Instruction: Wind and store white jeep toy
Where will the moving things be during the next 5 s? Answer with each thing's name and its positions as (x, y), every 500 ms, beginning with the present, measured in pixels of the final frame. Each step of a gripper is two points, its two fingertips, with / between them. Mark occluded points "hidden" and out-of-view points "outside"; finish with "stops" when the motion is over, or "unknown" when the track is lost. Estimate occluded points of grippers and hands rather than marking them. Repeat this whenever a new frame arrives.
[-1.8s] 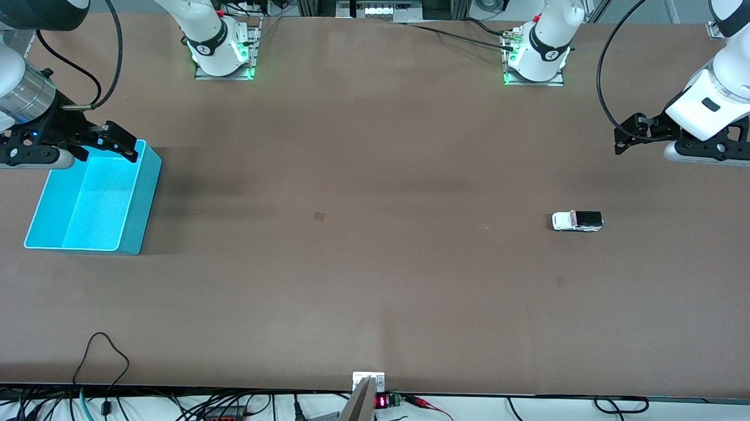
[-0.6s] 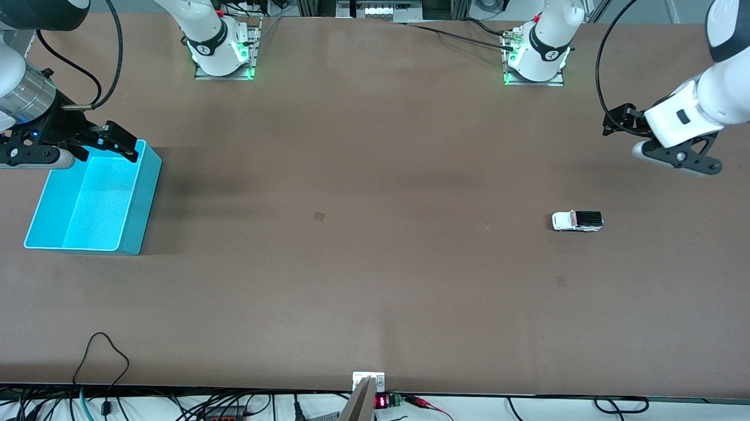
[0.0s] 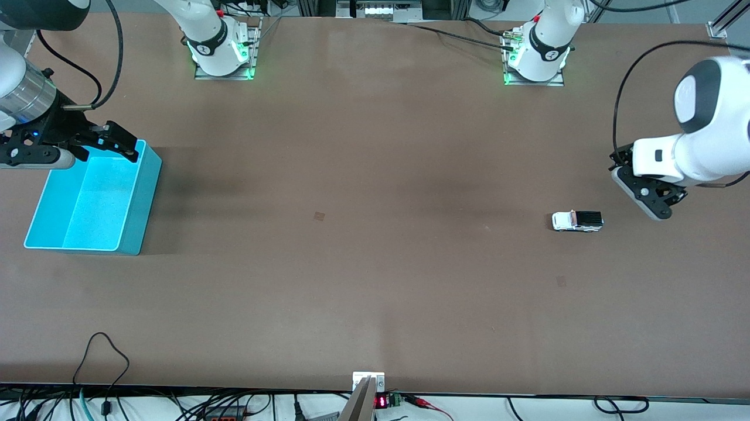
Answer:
white toy jeep: (578, 221) (578, 221) (578, 221) (578, 221) (576, 220) (581, 220) (616, 222) (627, 223) (634, 223) (619, 222) (577, 219)
robot's left gripper: (613, 168)/(641, 196) (608, 198)/(621, 230) (589, 205)/(596, 236) (580, 206)/(585, 229) (579, 211)/(582, 226) (583, 211)/(586, 226) (620, 214)/(623, 228) (636, 214)/(639, 229) (642, 215)/(645, 229) (645, 210)/(649, 240) (650, 199)/(658, 232)

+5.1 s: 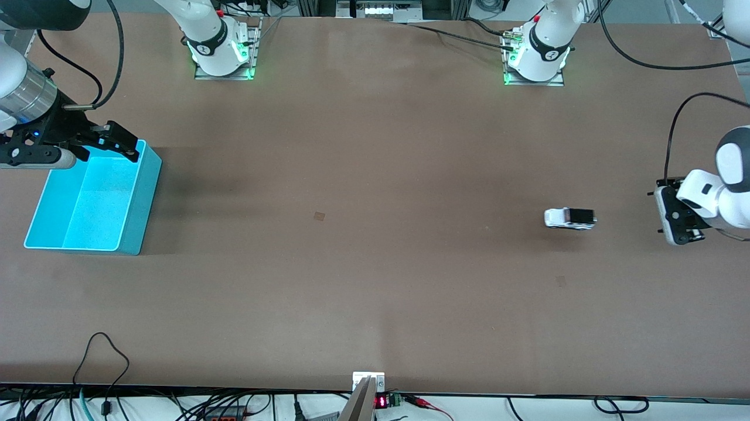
white toy jeep: (570, 219) (508, 214) (448, 210) (392, 206) (356, 204) (332, 202) (309, 201) stops
robot's left gripper: (651, 194)/(661, 228) (637, 173)/(660, 203) (614, 169)/(653, 186) (622, 161)/(669, 160) (622, 151)/(667, 152) (619, 151)/(665, 152) (616, 150)/(662, 151) stops
robot's right gripper: (89, 157)/(134, 158) (89, 157)/(135, 158) (89, 157)/(135, 158) (89, 157)/(135, 158) (89, 157)/(135, 158) (90, 157)/(135, 158) (116, 163)/(159, 157) (182, 183)/(215, 161) (250, 206)/(269, 176) (292, 205)/(304, 176) (297, 209)/(307, 181)

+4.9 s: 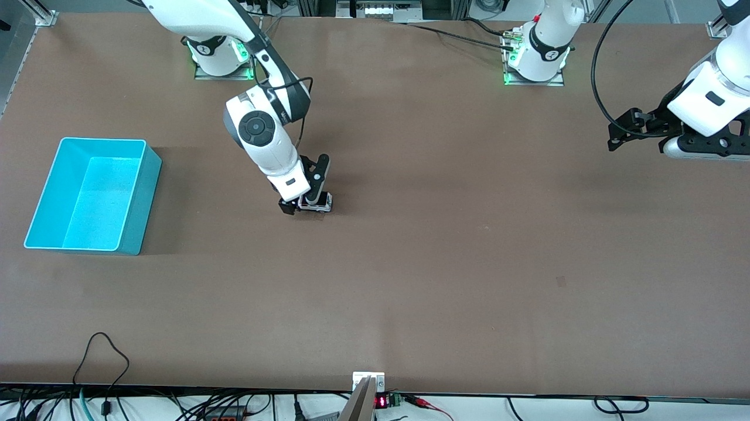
white toy jeep: (309, 201) (309, 201) (308, 201) (256, 205) (205, 209) (158, 210) (131, 200) (105, 189) (100, 184) (106, 180) (111, 178)
robot's right gripper: (296, 208)/(306, 180) (304, 214)/(313, 187) (311, 208)/(316, 193) (285, 215)/(293, 199) (210, 222)/(225, 208) (132, 214)/(154, 208) (76, 201)/(99, 200) (76, 192)/(97, 192) (89, 182)/(107, 183) (95, 180)/(113, 181) (99, 180)/(117, 181)

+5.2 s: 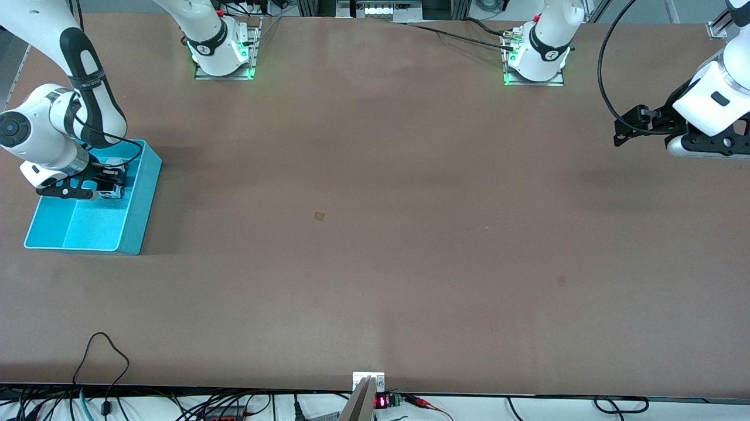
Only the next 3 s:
robot's right gripper: (100, 180)/(119, 182) (85, 185)/(118, 187) (62, 190)/(101, 189) (58, 190)/(101, 186) (63, 184)/(106, 181) (71, 157)/(115, 157) (64, 150)/(109, 150)

